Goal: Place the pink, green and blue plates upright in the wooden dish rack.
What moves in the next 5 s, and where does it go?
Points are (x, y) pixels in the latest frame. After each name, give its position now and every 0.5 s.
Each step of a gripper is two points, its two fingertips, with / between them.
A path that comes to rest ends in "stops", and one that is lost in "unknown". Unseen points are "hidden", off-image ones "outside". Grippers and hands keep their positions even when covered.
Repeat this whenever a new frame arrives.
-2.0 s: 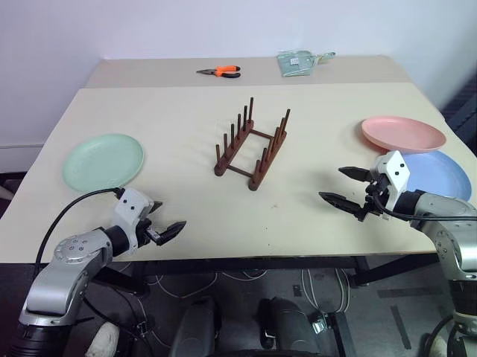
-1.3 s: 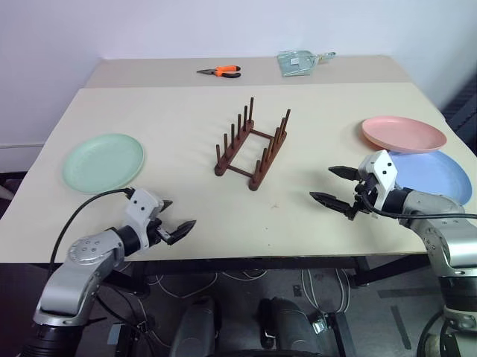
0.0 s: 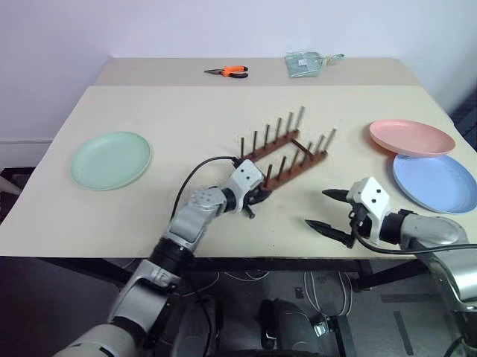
wooden dish rack: (285, 152) (300, 177) (300, 177) (293, 161) (287, 149) stops
pink plate: (411, 138) (411, 138) (408, 136) (403, 135) (399, 134) (402, 134) (413, 105) (362, 55) (341, 90) (337, 92) (341, 89)
green plate: (111, 161) (109, 161) (107, 162) (104, 164) stops
blue plate: (436, 181) (434, 181) (432, 179) (428, 177) stops
left gripper: (247, 159)/(274, 190) (263, 187)/(268, 209) (259, 219)/(261, 225) (254, 196)/(257, 201) (249, 179)/(253, 183) (253, 192)/(256, 196) (248, 194)/(251, 198) (237, 190)/(240, 194) (236, 189)/(239, 193) (239, 192)/(242, 196) (240, 192)/(243, 196)
right gripper: (322, 192)/(305, 220) (333, 196)/(315, 224) (335, 213)/(334, 216) (334, 191)/(332, 194) (362, 154)/(353, 161) (402, 141)/(396, 155) (406, 128)/(404, 135) (370, 68)/(360, 74) (362, 89)/(354, 93) (357, 84)/(350, 88) (354, 80)/(348, 83)

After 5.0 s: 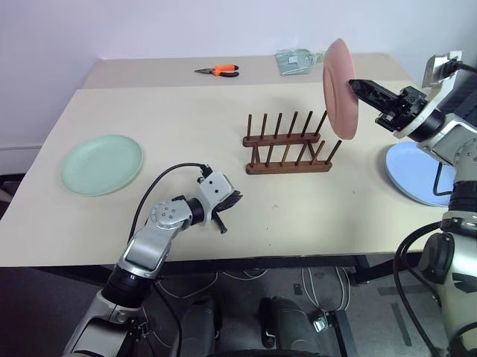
pink plate: (341, 89) (331, 88) (334, 102) (335, 120) (335, 120) (335, 120) (334, 119) (333, 119) (329, 118) (332, 119) (335, 119)
green plate: (103, 164) (103, 164) (103, 164) (103, 164) (103, 163) (110, 160) (165, 128) (219, 96) (282, 49) (292, 71) (302, 93)
left gripper: (240, 192)/(243, 196) (240, 192)/(243, 196) (236, 186)/(242, 192) (214, 159)/(234, 174) (144, 172)/(155, 183) (87, 182)/(90, 189) (101, 133)/(115, 128) (115, 83)/(139, 67) (86, 53)/(123, 39) (153, 113)/(182, 117) (220, 173)/(241, 194)
right gripper: (354, 80)/(348, 83) (353, 76)/(347, 79) (360, 77)/(352, 80) (392, 55)/(372, 57) (319, 127)/(308, 150) (260, 184)/(257, 223) (263, 160)/(260, 187) (265, 136)/(263, 151) (278, 95)/(275, 100) (293, 98)/(288, 102) (307, 100)/(301, 103)

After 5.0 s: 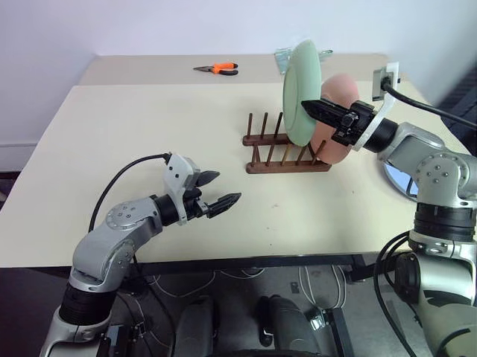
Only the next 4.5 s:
green plate: (302, 93) (303, 110) (302, 120) (300, 120) (294, 118) (298, 119) stops
blue plate: (425, 174) (427, 175) (426, 175) (426, 173) (449, 63) (285, 36) (261, 82) (264, 113) (265, 120) (264, 120)
left gripper: (220, 173)/(241, 194) (223, 173)/(245, 195) (232, 181)/(251, 206) (241, 179)/(259, 206) (218, 172)/(240, 195) (210, 174)/(231, 195) (209, 173)/(230, 195) (209, 173)/(230, 194) (194, 174)/(216, 195) (155, 190)/(177, 208)
right gripper: (307, 100)/(301, 103) (331, 99)/(318, 114) (405, 125)/(375, 155) (399, 168)/(392, 183) (430, 80)/(426, 88) (291, 22)/(283, 24) (266, 61)/(259, 64) (275, 86)/(266, 93) (324, 102)/(303, 126) (366, 179)/(350, 200)

